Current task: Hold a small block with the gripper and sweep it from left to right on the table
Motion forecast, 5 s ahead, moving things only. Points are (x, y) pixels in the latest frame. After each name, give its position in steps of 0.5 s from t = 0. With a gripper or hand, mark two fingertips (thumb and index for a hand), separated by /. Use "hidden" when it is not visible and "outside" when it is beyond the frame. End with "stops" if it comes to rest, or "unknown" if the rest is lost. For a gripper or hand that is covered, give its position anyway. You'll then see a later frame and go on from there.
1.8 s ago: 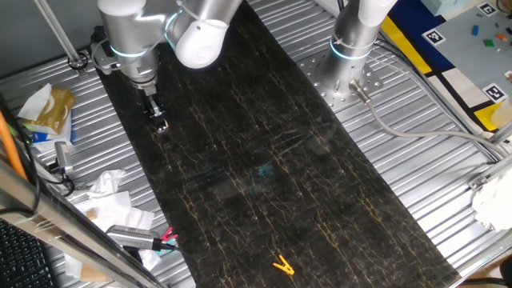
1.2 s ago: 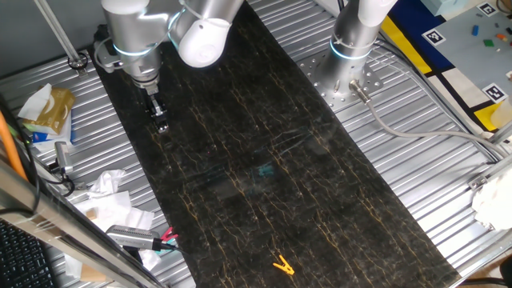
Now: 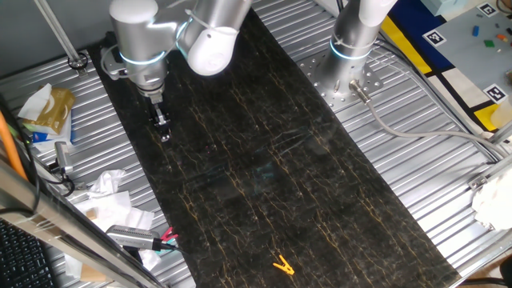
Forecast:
small wooden block: (165, 133) (166, 137) (167, 141) (168, 144) (170, 148) (172, 153) (175, 159) (178, 165) (181, 171) (184, 176) (186, 181)
gripper: (164, 140)/(158, 126) (165, 143)/(159, 129) (166, 148)/(161, 133) (167, 151)/(162, 136) (169, 155)/(164, 140) (172, 161)/(167, 145) (175, 166)/(171, 150) (179, 170)/(175, 154) (182, 177)/(179, 161) (184, 184)/(181, 167) (185, 187)/(182, 170)

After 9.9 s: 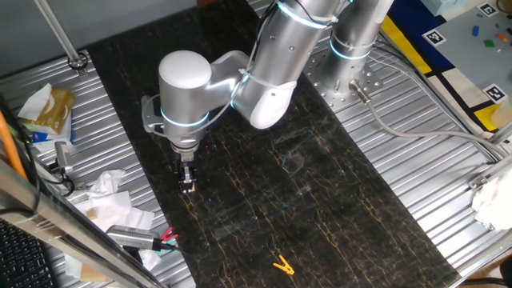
human hand: outside outside outside outside outside (474, 15)/(482, 18) (481, 18)/(489, 22) (490, 21)/(499, 26) (489, 22)/(498, 26) stops
gripper: (185, 190)/(183, 178) (185, 190)/(184, 178) (185, 188)/(184, 181) (187, 191)/(185, 183) (188, 193)/(187, 185) stops

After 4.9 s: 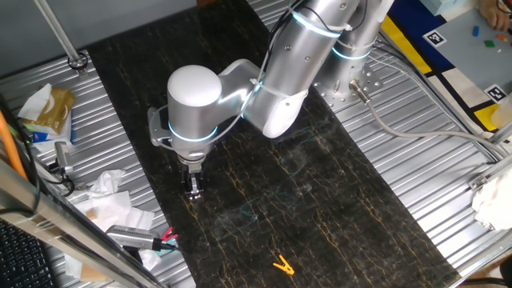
small wooden block: (194, 193) (195, 193) (195, 193) (195, 193) (195, 193) (195, 193) (195, 195) (195, 197) (194, 198) (195, 203) (197, 208)
human hand: (490, 25)/(498, 28) (490, 26)/(498, 29) (490, 23)/(499, 26) outside outside outside outside outside (478, 10)/(486, 14) outside outside
gripper: (191, 195)/(189, 187) (191, 195)/(188, 187) (192, 195)/(188, 188) (192, 195)/(188, 188) (192, 195)/(188, 187) (192, 195)/(188, 187) (192, 195)/(188, 187) (191, 198)/(187, 191) (190, 202)/(187, 194) (192, 204)/(189, 197) (193, 209)/(190, 201)

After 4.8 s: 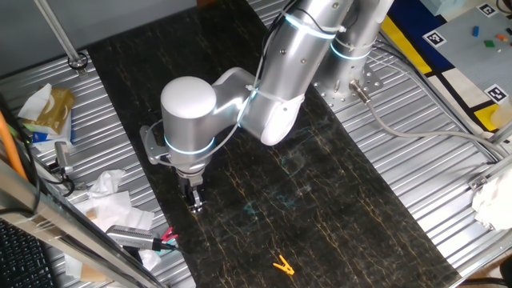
small wooden block: (196, 206) (198, 210) (198, 210) (199, 212) (200, 214) (201, 219) (202, 222) (203, 224) (204, 227) (205, 232) (206, 239)
gripper: (192, 208)/(189, 200) (193, 211)/(190, 203) (195, 212)/(192, 204) (195, 214)/(192, 206) (196, 217)/(193, 208) (198, 220)/(195, 212) (198, 223)/(196, 215) (199, 225)/(196, 216) (200, 228)/(197, 220) (201, 233)/(198, 224) (202, 239)/(200, 230)

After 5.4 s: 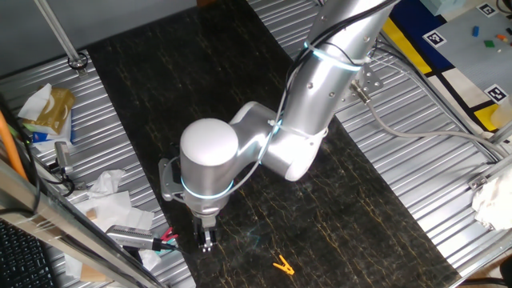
gripper: (204, 245)/(203, 236) (206, 250)/(204, 240) (207, 254)/(206, 245) (207, 254)/(206, 245) (209, 260)/(205, 240) (210, 260)/(204, 239) (209, 256)/(203, 234) (205, 249)/(199, 228) (202, 240)/(197, 223) stops

